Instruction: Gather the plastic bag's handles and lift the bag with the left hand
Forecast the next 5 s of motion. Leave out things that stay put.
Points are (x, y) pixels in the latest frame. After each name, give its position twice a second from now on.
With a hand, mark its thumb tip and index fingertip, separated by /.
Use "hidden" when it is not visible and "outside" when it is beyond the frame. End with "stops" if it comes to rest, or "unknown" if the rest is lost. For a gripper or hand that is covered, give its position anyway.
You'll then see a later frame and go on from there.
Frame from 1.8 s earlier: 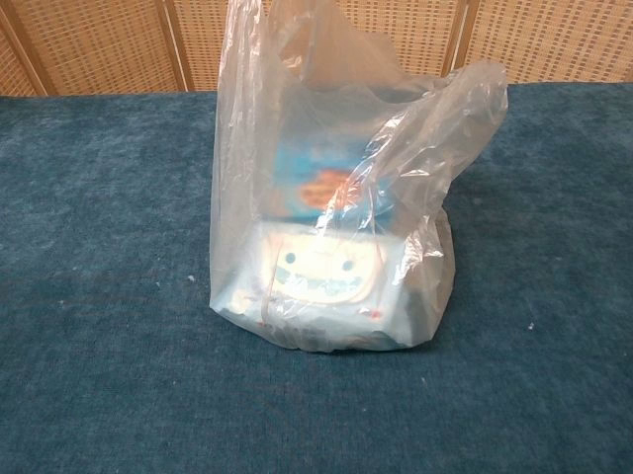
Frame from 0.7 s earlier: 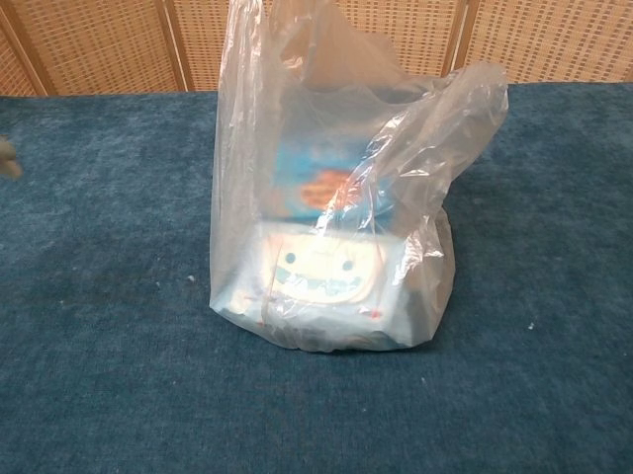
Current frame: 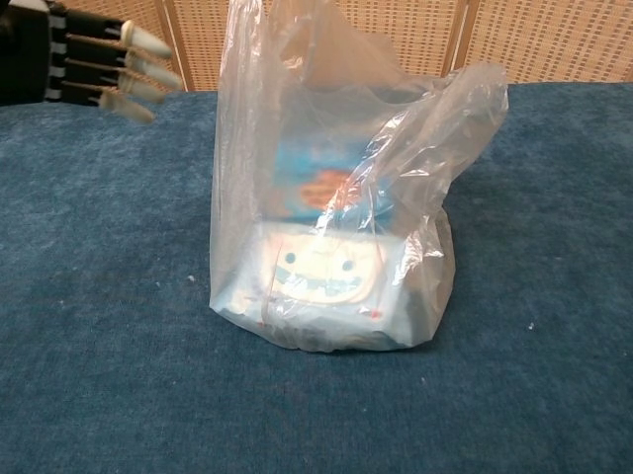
translucent plastic bag with groceries: (338, 193) (340, 193) (339, 192) (336, 191) (337, 193) (342, 196) (345, 200) (347, 200) (346, 191) (339, 177) (334, 171)
left robot hand: (129, 67)/(172, 52) (214, 34)/(257, 20) (260, 11)/(304, 0) (245, 3)/(291, 0) (265, 2)/(311, 0) (318, 5)/(361, 0) (386, 0)/(431, 0) (410, 0)/(452, 0) outside outside outside

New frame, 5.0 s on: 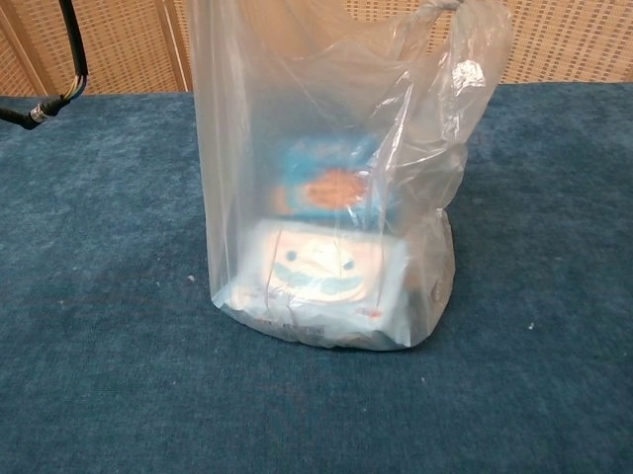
translucent plastic bag with groceries: (334, 171) (337, 171) (349, 171) (359, 172) (359, 174) (360, 174) (362, 172) (364, 171) (362, 169) (362, 165) (360, 162)
right robot hand: outside outside outside (550, 59)/(549, 0) (506, 64)/(504, 0) (488, 81)/(478, 5) (470, 83)/(463, 5) (440, 70)/(437, 1) (423, 30)/(425, 0) (432, 4)/(437, 0) (491, 0)/(496, 0)

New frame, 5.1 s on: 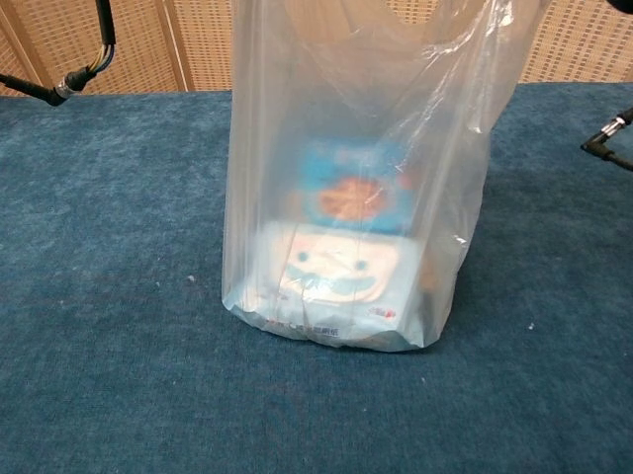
translucent plastic bag with groceries: (360, 161) (359, 158) (362, 156) (367, 154) (368, 152) (371, 152) (375, 154) (377, 155) (377, 158) (377, 161) (377, 166)
left robot hand: outside outside outside (308, 0)/(358, 0) outside outside outside outside (416, 0)/(466, 0) (427, 0)/(478, 0) (455, 0)/(506, 0)

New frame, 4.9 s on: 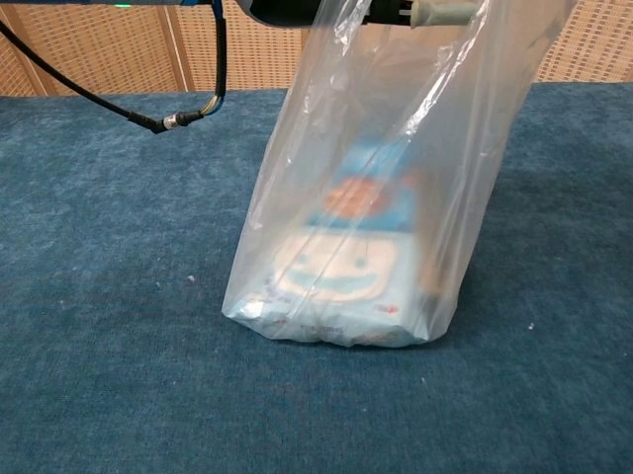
translucent plastic bag with groceries: (377, 165) (379, 170) (384, 173) (381, 173) (376, 172) (366, 171) (364, 173) (367, 175) (370, 175) (367, 173) (363, 168)
left robot hand: (451, 0)/(502, 0) (473, 0)/(522, 0) (490, 0)/(539, 0) (481, 0)/(526, 0) (468, 0)/(506, 0) (437, 0)/(464, 0) (424, 0)/(447, 0) (425, 0)/(445, 0) (442, 0)/(465, 0) (442, 0)/(466, 0) (427, 0)/(450, 0)

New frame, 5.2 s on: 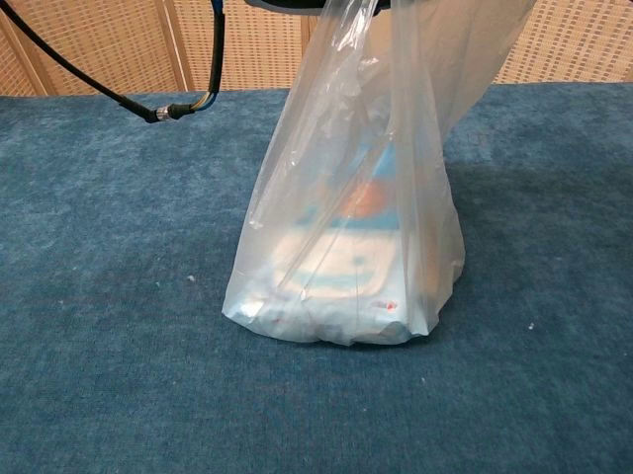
translucent plastic bag with groceries: (361, 166) (361, 169) (360, 169) (356, 169) (362, 172) (369, 176) (378, 172) (372, 166) (362, 155) (353, 128) (347, 101)
left robot hand: (420, 0)/(443, 0) (413, 0)/(436, 0) (399, 0)/(422, 0) (384, 0)/(407, 0) (407, 0)/(430, 0) (442, 0)/(468, 0) (487, 0)/(513, 0) outside outside outside outside

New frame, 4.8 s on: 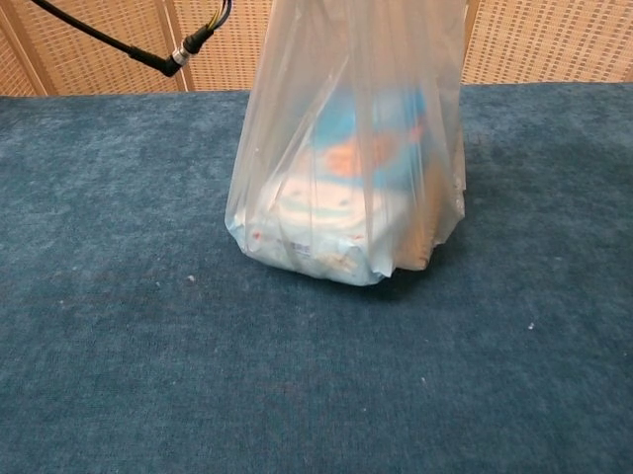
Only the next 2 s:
translucent plastic bag with groceries: (352, 109) (339, 90) (335, 66) (343, 47) (347, 47)

